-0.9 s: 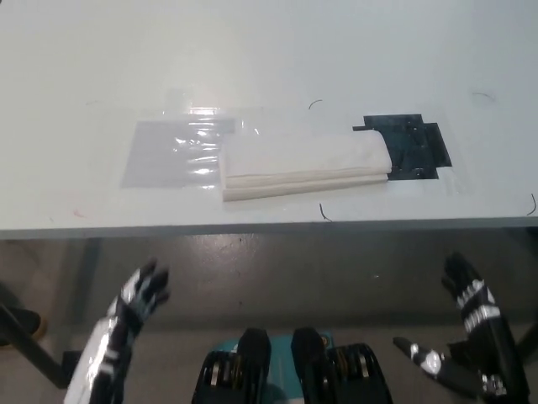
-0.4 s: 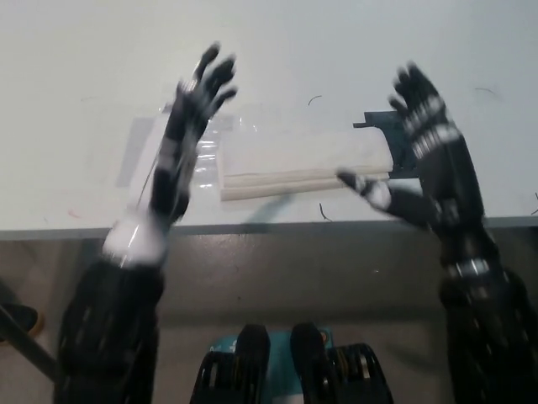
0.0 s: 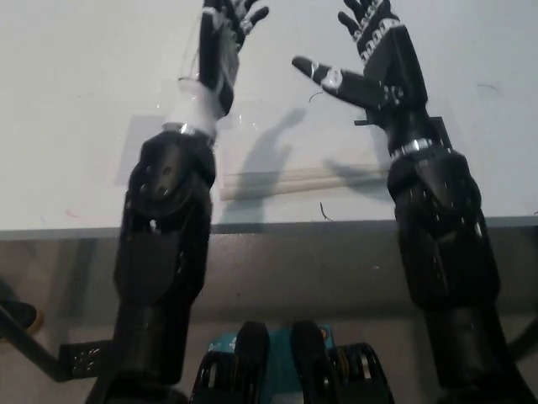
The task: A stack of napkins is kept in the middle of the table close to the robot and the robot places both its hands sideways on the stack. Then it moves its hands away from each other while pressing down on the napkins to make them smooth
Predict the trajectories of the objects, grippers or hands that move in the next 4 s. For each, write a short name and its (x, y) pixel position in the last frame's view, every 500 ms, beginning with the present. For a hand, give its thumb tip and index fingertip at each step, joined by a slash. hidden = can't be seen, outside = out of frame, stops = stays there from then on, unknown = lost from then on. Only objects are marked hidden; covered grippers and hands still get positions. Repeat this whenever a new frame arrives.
stack of white napkins: (306, 162) (306, 162) (305, 162) (304, 165) (318, 161) (337, 154) (346, 152) stops
left robot hand: (208, 7)/(229, 0) (245, 19)/(250, 0) (263, 88)/(268, 61) (270, 125)/(277, 95) (225, 125)/(233, 96) (174, 114)/(183, 84) (166, 106)/(174, 74) (170, 130)/(185, 104) (137, 210)/(161, 181)
right robot hand: (294, 61)/(372, 0) (282, 52)/(335, 16) (292, 114)/(324, 71) (294, 140)/(321, 98) (310, 128)/(347, 94) (344, 108)/(389, 79) (378, 80)/(431, 40) (392, 100)/(451, 30) (394, 223)/(454, 138)

